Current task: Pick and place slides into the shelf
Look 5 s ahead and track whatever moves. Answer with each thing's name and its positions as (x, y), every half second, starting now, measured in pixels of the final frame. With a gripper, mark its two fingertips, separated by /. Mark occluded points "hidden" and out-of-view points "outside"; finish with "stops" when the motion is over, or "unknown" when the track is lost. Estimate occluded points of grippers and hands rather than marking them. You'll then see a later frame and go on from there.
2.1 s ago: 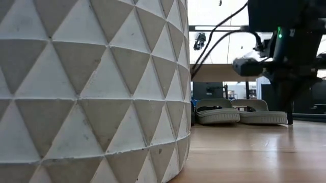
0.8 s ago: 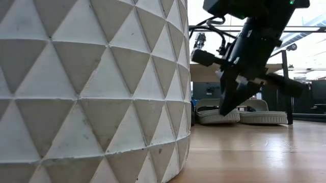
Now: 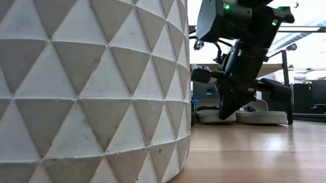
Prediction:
robot's right gripper: (220, 117)/(220, 117) (252, 98)/(252, 98) (277, 111)/(277, 111) (275, 117)/(275, 117) (258, 105)/(258, 105) (193, 91)/(193, 91) (166, 104)/(166, 104) (175, 110)/(175, 110) (175, 109)/(175, 109) (139, 101)/(139, 101) (134, 116)/(134, 116)

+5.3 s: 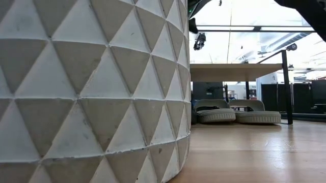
robot's left gripper: (66, 33)/(66, 28) (66, 33)/(66, 28) (66, 33)/(66, 28) (71, 22)/(70, 17) (62, 33)/(61, 34) (65, 45)/(66, 49) (79, 66)/(77, 69) (74, 78)/(70, 83) (75, 91)/(71, 96) (78, 94)/(76, 101) (81, 99)/(80, 102)
robot's right gripper: (135, 113)/(135, 113) (126, 110)/(126, 110) (131, 65)/(135, 67) (162, 1)/(174, 10) (173, 8)/(185, 14) (185, 4)/(198, 10) (188, 4)/(200, 10) (190, 6)/(203, 11) (192, 9)/(204, 13) stops

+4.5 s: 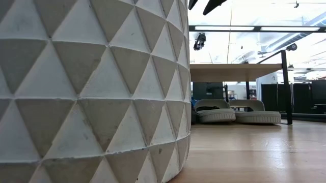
robot's left gripper: (78, 94)/(76, 101) (81, 99)/(80, 102) (82, 88)/(82, 88) (98, 30)/(98, 30) (144, 30)/(144, 30) (167, 43)/(167, 43) (171, 45)/(173, 47) (172, 50)/(173, 53) (175, 52)/(177, 54) (174, 45)/(175, 46) (171, 49)/(173, 50)
robot's right gripper: (192, 9)/(204, 14) (191, 9)/(204, 14) (191, 9)/(204, 14) outside/(210, 1) outside outside outside outside outside outside outside/(229, 1)

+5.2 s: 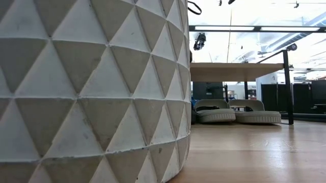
robot's left gripper: (173, 48)/(174, 49) (171, 48)/(172, 49) (173, 44)/(174, 44) (168, 29)/(168, 29) (126, 21)/(125, 22) (128, 27)/(128, 27) (143, 45)/(142, 45) (149, 58)/(149, 58) (152, 67)/(152, 67) (144, 64)/(144, 64) (116, 33)/(116, 33)
robot's right gripper: outside/(229, 3) outside/(231, 5) (220, 9)/(221, 10) (220, 15)/(220, 15) (217, 14)/(217, 14) (212, 20)/(212, 20) (213, 22)/(213, 22) (218, 23)/(218, 23) (222, 23)/(222, 23) (223, 24)/(223, 24) (225, 27)/(225, 27)

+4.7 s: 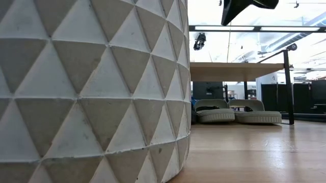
black slide sandal: hidden hidden hidden hidden hidden hidden hidden hidden hidden (200, 33) (213, 48)
robot's left gripper: (136, 49)/(136, 49) (101, 48)/(100, 50) (90, 67)/(87, 74) (98, 83)/(95, 92) (106, 95)/(104, 103) (109, 102)/(109, 104) (107, 83)/(107, 83) (121, 28)/(121, 28) (169, 24)/(169, 24) (198, 32)/(198, 32) (209, 44)/(209, 44)
robot's right gripper: (223, 25)/(223, 25) (225, 28)/(225, 28) (225, 29)/(225, 29) (226, 29)/(227, 29) (227, 29)/(227, 29) (227, 29)/(227, 29) (228, 26)/(228, 26) (234, 16)/(234, 16) (234, 1)/(234, 1) outside outside

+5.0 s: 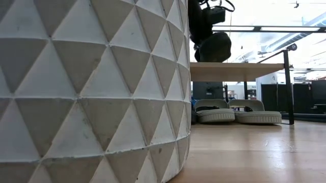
black slide sandal: (213, 48) (213, 48) (216, 50) (218, 52) (220, 54) (220, 54) (220, 54) (219, 54) (216, 54) (213, 54) (210, 54)
robot's left gripper: (209, 44)/(209, 44) (208, 44)/(208, 44) (206, 43)/(211, 46) (207, 46)/(212, 49) (205, 6)/(209, 1) outside outside outside (132, 1)/outside (131, 9)/(134, 5) (131, 16)/(134, 12)
robot's right gripper: outside outside (258, 2)/(258, 2) (260, 4)/(260, 4) (266, 14)/(266, 14) (252, 40)/(252, 40) (239, 64)/(239, 64) (232, 68)/(232, 68) (221, 66)/(221, 66) (238, 62)/(238, 62) (230, 62)/(230, 62)

